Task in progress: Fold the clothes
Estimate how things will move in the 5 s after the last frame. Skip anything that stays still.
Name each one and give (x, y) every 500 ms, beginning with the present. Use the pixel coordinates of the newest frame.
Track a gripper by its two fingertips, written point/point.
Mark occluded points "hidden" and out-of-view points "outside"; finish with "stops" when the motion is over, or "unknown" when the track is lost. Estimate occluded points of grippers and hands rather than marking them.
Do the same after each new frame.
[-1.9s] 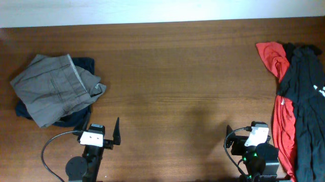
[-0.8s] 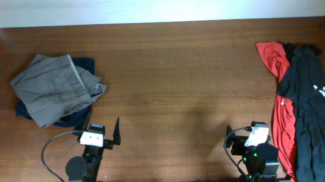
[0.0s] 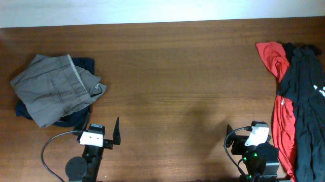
dark green Nike T-shirt: (308, 112) (308, 112) (308, 112) (308, 112) (308, 112) (308, 112) (309, 110) (294, 99) (227, 93) (198, 96) (198, 96)
robot's left gripper: (89, 113)/(117, 117) (98, 111)/(125, 120) (90, 93)/(118, 101) (86, 58)/(114, 62) (86, 55)/(114, 59) (86, 54)/(114, 59) (86, 54)/(114, 59) (86, 54)/(114, 59) (76, 55)/(107, 59) (92, 67)/(119, 70) (125, 80)/(141, 84)
robot's right gripper: (229, 125)/(254, 127) (217, 119)/(240, 112) (219, 105)/(241, 103) (232, 62)/(255, 69) (304, 65)/(316, 80) (297, 84)/(306, 95) (308, 80)/(309, 81) (299, 30)/(300, 31) (197, 45)/(204, 44) (216, 52)/(236, 54) (222, 60)/(243, 64)

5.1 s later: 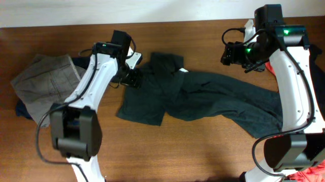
dark green Nike T-shirt: (198, 96) (198, 96) (195, 97) (190, 98) (181, 93) (183, 89) (183, 89) (184, 87) (188, 80) (196, 67) (195, 67)
robot's left gripper: (124, 81)/(140, 85) (128, 96)/(131, 97) (119, 106)/(119, 106) (114, 109)/(114, 109) (109, 110)/(109, 110) (109, 110)/(109, 110) (107, 102)/(107, 102) (110, 91)/(110, 91) stops
robot's right gripper: (222, 60)/(243, 64) (213, 64)/(233, 68) (175, 78)/(189, 78) (165, 84)/(165, 84) (208, 2)/(208, 2) (226, 18)/(240, 22) (224, 61)/(240, 65) (219, 92)/(226, 94) (266, 19)/(269, 20) (259, 47)/(285, 52) (238, 90)/(255, 98)

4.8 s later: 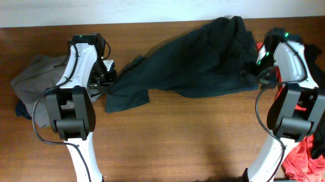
dark green Nike T-shirt: (196, 67) (194, 67) (193, 68) (195, 67) (195, 67) (195, 67) (196, 66) (196, 65) (191, 66) (190, 68) (189, 69)
robot's left gripper: (110, 93)/(110, 93) (109, 93)/(110, 93) (107, 86)/(107, 86) (110, 83)/(115, 84) (131, 90)/(139, 91) (135, 102)/(143, 104) (134, 102)/(134, 102) (110, 74)/(110, 74) (109, 74)/(109, 74) (109, 75)/(109, 75) (107, 77)/(107, 77)
robot's right gripper: (240, 80)/(260, 87) (240, 84)/(251, 91) (243, 87)/(245, 89) (244, 84)/(251, 89) (241, 85)/(253, 93) (241, 86)/(253, 94) (241, 88)/(254, 96) (243, 94)/(251, 99) (228, 92)/(233, 96) (227, 91)/(227, 91) (237, 98)/(237, 98)

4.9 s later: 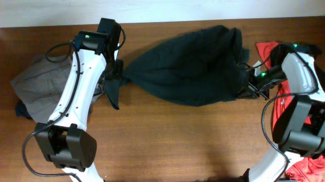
dark green Nike T-shirt: (189, 69) (189, 71) (189, 72) (188, 73) (186, 78) (185, 80) (185, 79) (185, 78) (184, 76) (184, 72) (185, 77)
robot's left gripper: (108, 77)/(108, 77) (108, 76)/(108, 76) (108, 76)/(108, 76) (108, 76)/(108, 76) (108, 76)/(108, 76) (108, 73)/(108, 73) (108, 73)/(108, 73) (108, 73)/(108, 73) (108, 74)/(108, 74) (101, 63)/(101, 63) (98, 57)/(98, 57)
robot's right gripper: (236, 97)/(236, 97) (240, 80)/(245, 83) (235, 82)/(245, 88) (226, 103)/(232, 106) (228, 110)/(228, 110) (229, 91)/(230, 91) (226, 92)/(237, 99) (237, 99)/(246, 106) (227, 101)/(227, 101) (259, 79)/(260, 79) (258, 81)/(259, 81)

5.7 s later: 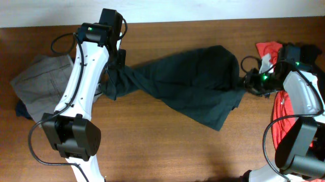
dark green Nike T-shirt: (185, 83) (185, 83) (184, 83) (185, 78) (186, 76) (185, 78) (182, 79) (182, 79) (182, 79) (181, 79) (179, 79)
robot's left gripper: (111, 65)/(111, 65) (111, 65)/(111, 65) (111, 66)/(111, 66) (111, 67)/(111, 67) (111, 67)/(111, 67) (104, 64)/(104, 64) (94, 61)/(94, 61) (95, 61)/(95, 61) (103, 52)/(103, 52) stops
robot's right gripper: (237, 85)/(242, 89) (226, 110)/(235, 116) (218, 119)/(219, 119) (247, 77)/(248, 78) (248, 78)/(249, 78) (251, 88)/(252, 88) (251, 92)/(252, 92) (251, 92)/(252, 93) (246, 82)/(246, 82) (239, 86)/(245, 90) (232, 100)/(239, 104)

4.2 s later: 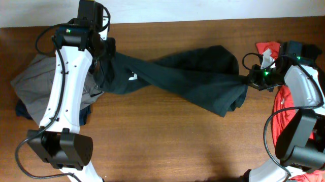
dark green Nike T-shirt: (182, 79) (180, 79) (178, 79) (178, 78) (177, 76) (171, 75) (163, 93) (153, 115) (149, 126) (149, 129) (148, 131)
robot's left gripper: (104, 52)/(104, 52) (104, 52)/(104, 52) (104, 52)/(104, 52) (104, 54)/(104, 54) (104, 55)/(104, 55) (73, 48)/(73, 48) (17, 66)/(17, 66) (67, 21)/(69, 22) (122, 25)/(126, 26) (119, 35)/(125, 37) (93, 30)/(106, 34)
robot's right gripper: (243, 81)/(245, 82) (237, 92)/(245, 96) (224, 102)/(231, 105) (226, 103)/(226, 103) (260, 86)/(260, 86) (286, 79)/(286, 79) outside (323, 51)/outside (269, 36)/(271, 37) (238, 58)/(245, 60) (247, 64)/(265, 64)

